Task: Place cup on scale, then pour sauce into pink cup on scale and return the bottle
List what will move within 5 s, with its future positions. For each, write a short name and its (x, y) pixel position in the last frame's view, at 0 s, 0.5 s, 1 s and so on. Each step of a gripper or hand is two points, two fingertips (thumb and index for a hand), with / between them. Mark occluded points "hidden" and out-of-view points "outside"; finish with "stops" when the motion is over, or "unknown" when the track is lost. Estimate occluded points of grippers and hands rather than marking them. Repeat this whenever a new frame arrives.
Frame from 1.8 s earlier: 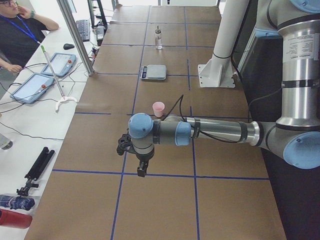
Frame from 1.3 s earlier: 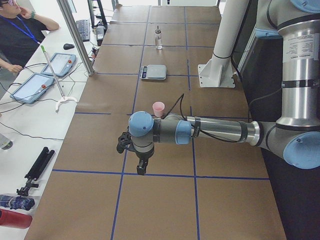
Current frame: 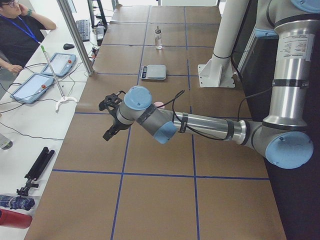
pink cup: (158, 109) hidden hidden hidden (158, 109) (159, 105) (160, 100) (160, 93) (156, 79) (151, 65) (152, 65)
left gripper: (106, 140)/(107, 136) (119, 128)/(121, 125) (132, 115)/(134, 113) (144, 114)/(145, 111) (155, 113)/(156, 110) (160, 109)/(160, 105) (161, 103)/(161, 100) (161, 96)/(162, 93) (156, 81)/(157, 78) (152, 66)/(152, 63) (152, 65)/(152, 62)
hand on the left: (20, 67)/(22, 69) (20, 67)/(22, 69) (20, 67)/(22, 69) (20, 67)/(22, 69) (20, 67)/(22, 69) (21, 55)/(23, 58) (23, 39)/(25, 43) (24, 26)/(26, 31) (26, 23)/(28, 28) (28, 20)/(31, 24) (29, 20)/(33, 24)

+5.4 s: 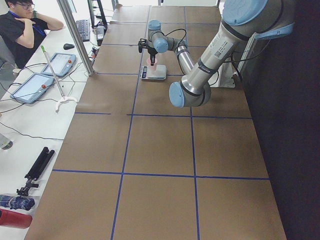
left gripper: (153, 65)/(153, 62) (153, 67)/(154, 63) (154, 68)/(155, 64) (148, 75)/(149, 70) (132, 87)/(134, 83) (114, 111)/(116, 107) (96, 140)/(99, 134) (112, 154)/(115, 149) (127, 168)/(130, 163) (131, 176)/(133, 170) (136, 183)/(137, 177)
right gripper: outside outside outside outside (160, 6)/(158, 4) (163, 11)/(161, 9) (168, 17)/(166, 15) (169, 23)/(167, 20) (170, 29)/(168, 25) (170, 30)/(168, 26) (169, 31)/(167, 27)
hand on the left: (30, 21)/(34, 23) (28, 21)/(28, 22) (26, 20)/(21, 20) (29, 21)/(24, 22) (38, 23)/(41, 26) (43, 27)/(47, 31) (46, 32)/(49, 36) (46, 33)/(50, 37) (46, 34)/(50, 38) stops
hand on the right: outside outside outside outside (27, 17)/(25, 14) (33, 28)/(30, 28) (40, 43)/(38, 47) (41, 42)/(39, 47) stops

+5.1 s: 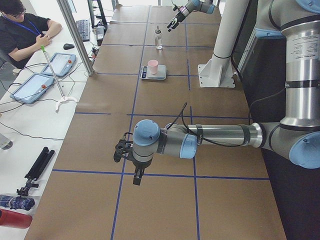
right gripper: (169, 32)/(167, 28) (168, 36)/(166, 31) (167, 41)/(165, 35) (166, 44)/(165, 38) (165, 45)/(163, 39) (163, 45)/(162, 38) (161, 45)/(160, 38) (160, 45)/(159, 39) (158, 45)/(157, 39) stops
hand on the left: (47, 35)/(51, 40) (47, 36)/(51, 40) (47, 36)/(51, 40) (47, 36)/(51, 40) (41, 29)/(45, 34) (24, 15)/(29, 18) (32, 21)/(36, 24) (39, 27)/(43, 30) (46, 33)/(50, 37) stops

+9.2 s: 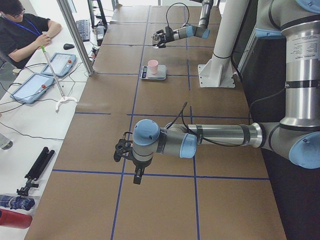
clear glass sauce bottle: (156, 40) (155, 40) (153, 41) (152, 41) (151, 41) (151, 41) (150, 41) (149, 41) (149, 40) stops
right gripper: (153, 46)/(153, 36) (152, 46)/(151, 36) (151, 46)/(150, 37) (150, 46)/(149, 37) (149, 46)/(148, 36) (149, 45)/(147, 36) (148, 44)/(147, 36) (148, 43)/(146, 35) (147, 42)/(146, 35) stops

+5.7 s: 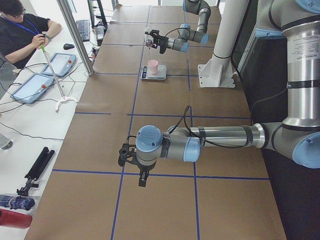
clear glass sauce bottle: (149, 38) (149, 38) (149, 38) (149, 38) (149, 38) (150, 38) (152, 40) (154, 42) (156, 44) stops
right gripper: (146, 40)/(145, 33) (146, 40)/(145, 33) (146, 40)/(145, 33) (146, 40)/(145, 32) (146, 40)/(145, 32) (147, 41)/(146, 33) (149, 44)/(148, 35) (151, 47)/(151, 37) (152, 49)/(152, 40) (153, 49)/(153, 42) (154, 49)/(154, 43)

